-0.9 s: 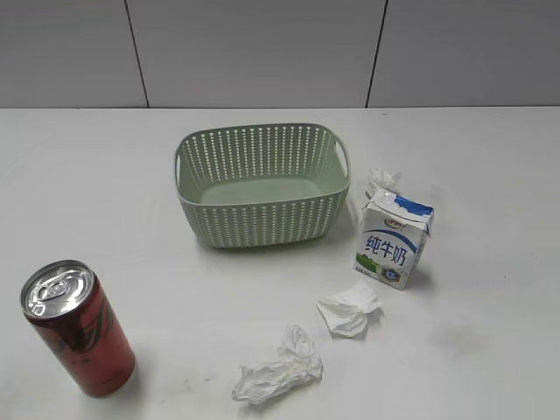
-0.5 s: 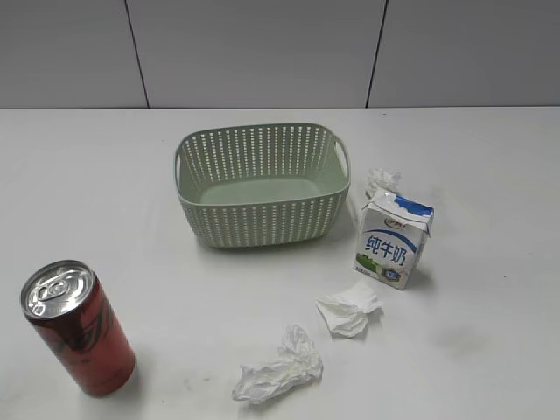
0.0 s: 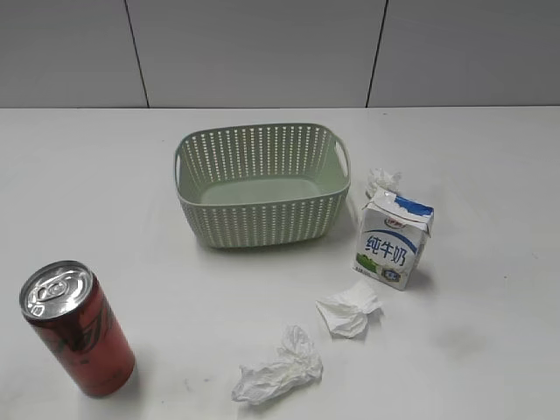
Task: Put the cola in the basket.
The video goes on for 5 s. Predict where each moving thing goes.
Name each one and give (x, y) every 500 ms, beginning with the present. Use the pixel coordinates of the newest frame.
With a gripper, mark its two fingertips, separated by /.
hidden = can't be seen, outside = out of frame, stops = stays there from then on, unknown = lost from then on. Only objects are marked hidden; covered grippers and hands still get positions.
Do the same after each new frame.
red cola can: (79, 328) (79, 328) (79, 328) (79, 328) (79, 328) (79, 328) (79, 328) (79, 328) (79, 328) (89, 284) (150, 236)
robot's left gripper: outside outside outside outside/(3, 267) (14, 264)/(56, 304) (34, 274)/(77, 313) (39, 292)/(83, 331) (48, 308)/(90, 346) (48, 315)/(85, 349) (54, 278)/(91, 310) (100, 63)/(142, 93)

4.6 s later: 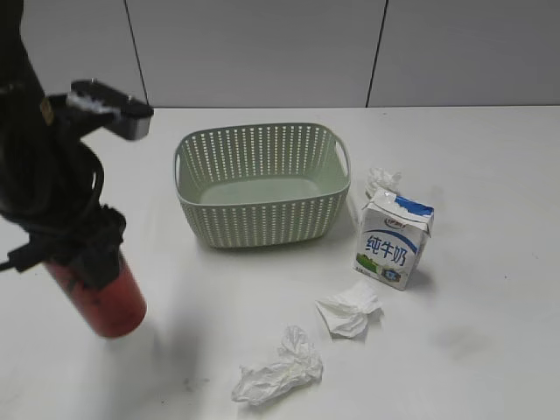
red cola can: (92, 272) (164, 227) (236, 183) (287, 168) (297, 167) stops
robot's left gripper: (64, 237)/(101, 268) (125, 46)/(167, 74) (240, 92)/(275, 111) (273, 157)/(304, 176) (275, 149)/(314, 170) (226, 59)/(271, 77) (4, 40)/(54, 48) outside outside outside outside

